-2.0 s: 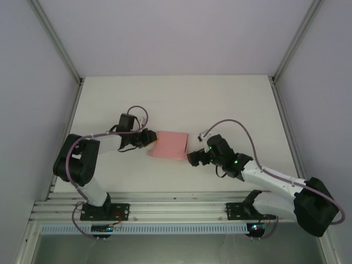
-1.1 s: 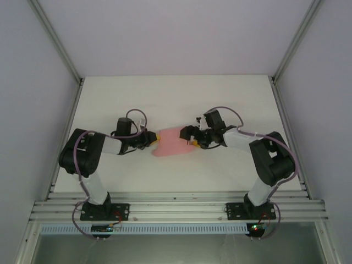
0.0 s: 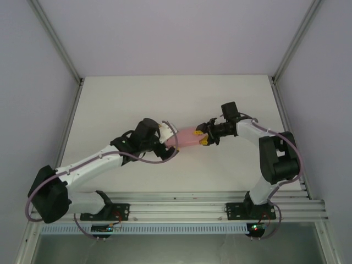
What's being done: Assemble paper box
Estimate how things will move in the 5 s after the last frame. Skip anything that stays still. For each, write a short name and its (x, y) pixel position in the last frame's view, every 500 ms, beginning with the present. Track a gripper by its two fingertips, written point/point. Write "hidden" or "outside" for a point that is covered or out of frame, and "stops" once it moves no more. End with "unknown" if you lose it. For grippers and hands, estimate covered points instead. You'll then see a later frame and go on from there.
pink paper box: (183, 139) (184, 140) (183, 142) (183, 144) (182, 145) stops
robot's left gripper: (164, 129)/(177, 146) (166, 132)/(174, 150) (171, 138)/(174, 148) (172, 139)/(174, 147) (167, 146)/(170, 153) (167, 146)/(170, 153) (167, 146)/(170, 153) (167, 145)/(170, 152) (167, 145)/(170, 152) (166, 144)/(171, 152) (159, 131)/(170, 147)
robot's right gripper: (193, 133)/(197, 139) (195, 134)/(198, 141) (194, 136)/(198, 144) (203, 118)/(211, 134) (203, 124)/(214, 115) (196, 137)/(202, 127) (196, 135)/(196, 135) (194, 135)/(194, 134) stops

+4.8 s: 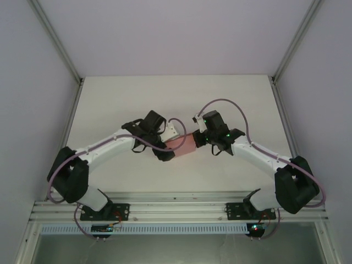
pink paper box: (180, 146) (179, 147) (178, 147) (178, 148) (177, 149) (175, 151) (175, 151) (178, 152) (179, 153) (177, 153) (175, 153)
robot's left gripper: (163, 137)/(172, 153) (155, 133)/(164, 142) (161, 142)/(161, 142) (162, 140)/(162, 140) (161, 141)/(161, 141) (160, 145)/(160, 145) (158, 145)/(158, 145) (158, 144)/(158, 144) (160, 144)/(160, 144) (153, 147)/(166, 151) (145, 147)/(160, 142)
robot's right gripper: (194, 134)/(194, 134) (193, 135)/(194, 135) (194, 136)/(194, 136) (194, 139)/(195, 139) (194, 139)/(194, 139) (192, 141)/(192, 141) (180, 142)/(198, 138) (178, 144)/(192, 138) (187, 137)/(202, 137) (187, 145)/(200, 145) (185, 143)/(196, 143)

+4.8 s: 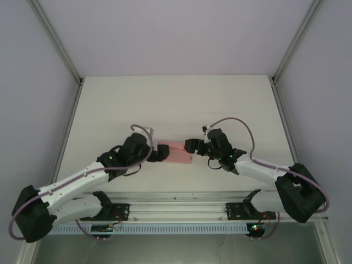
pink paper box: (175, 152) (175, 153) (174, 153) (174, 153) (176, 150) (181, 139) stops
robot's left gripper: (149, 145)/(166, 146) (154, 147)/(158, 145) (154, 147)/(159, 144) (121, 131)/(139, 125) (106, 131)/(127, 126) (99, 130)/(120, 126) (96, 129)/(117, 125) (92, 138)/(112, 135) (95, 129)/(115, 127) (97, 128)/(116, 127) (100, 130)/(119, 129)
robot's right gripper: (186, 143)/(198, 143) (184, 144)/(195, 144) (182, 146)/(196, 143) (172, 145)/(182, 131) (176, 150)/(178, 144) (183, 139)/(183, 129) (185, 151)/(191, 131) (227, 136)/(245, 132) (230, 125)/(248, 124) stops

